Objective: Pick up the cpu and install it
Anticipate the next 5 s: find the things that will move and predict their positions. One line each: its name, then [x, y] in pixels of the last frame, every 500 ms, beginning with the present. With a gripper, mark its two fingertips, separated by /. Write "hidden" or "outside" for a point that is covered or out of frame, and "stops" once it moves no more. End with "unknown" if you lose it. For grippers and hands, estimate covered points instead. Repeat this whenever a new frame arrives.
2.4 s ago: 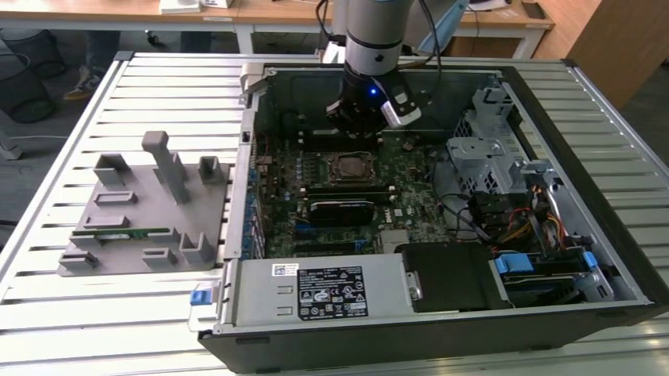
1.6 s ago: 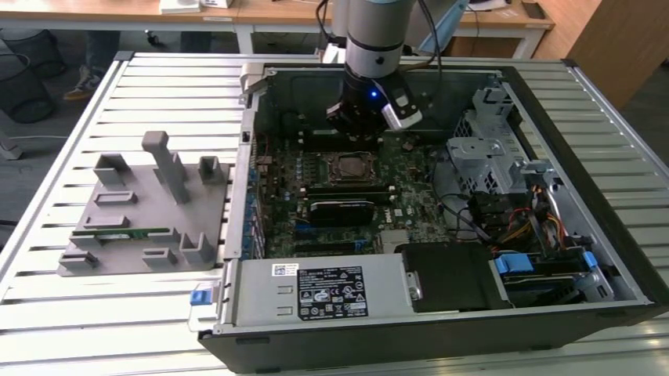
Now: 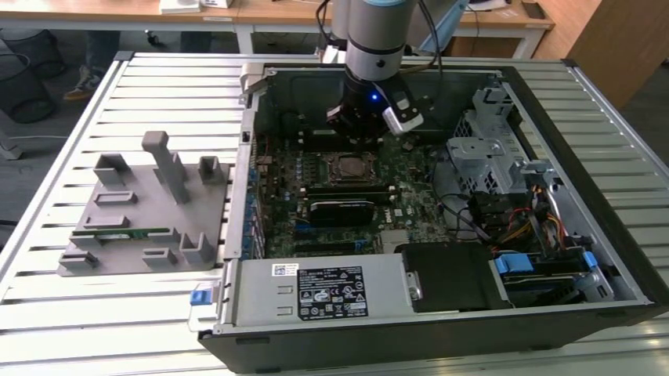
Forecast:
gripper: [358, 153]/[358, 153] [359, 155]/[358, 155] [359, 156]/[358, 156] [360, 151]/[359, 151] [361, 146]/[360, 146] [361, 148]/[360, 148] [362, 154]/[361, 154] [363, 157]/[362, 157] [364, 153]/[363, 153] [365, 160]/[364, 160] [366, 166]/[365, 166]

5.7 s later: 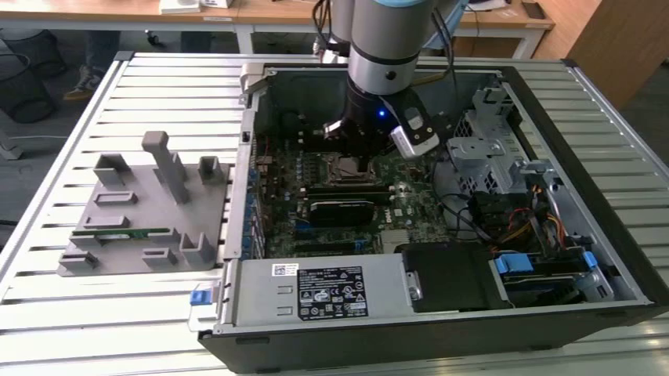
gripper: [363, 171]/[362, 171] [353, 172]/[352, 172] [350, 174]/[349, 174] [348, 177]/[348, 177] [347, 180]/[346, 180] [346, 180]/[345, 181] [346, 179]/[345, 179] [346, 183]/[346, 183] [345, 183]/[344, 183] stops

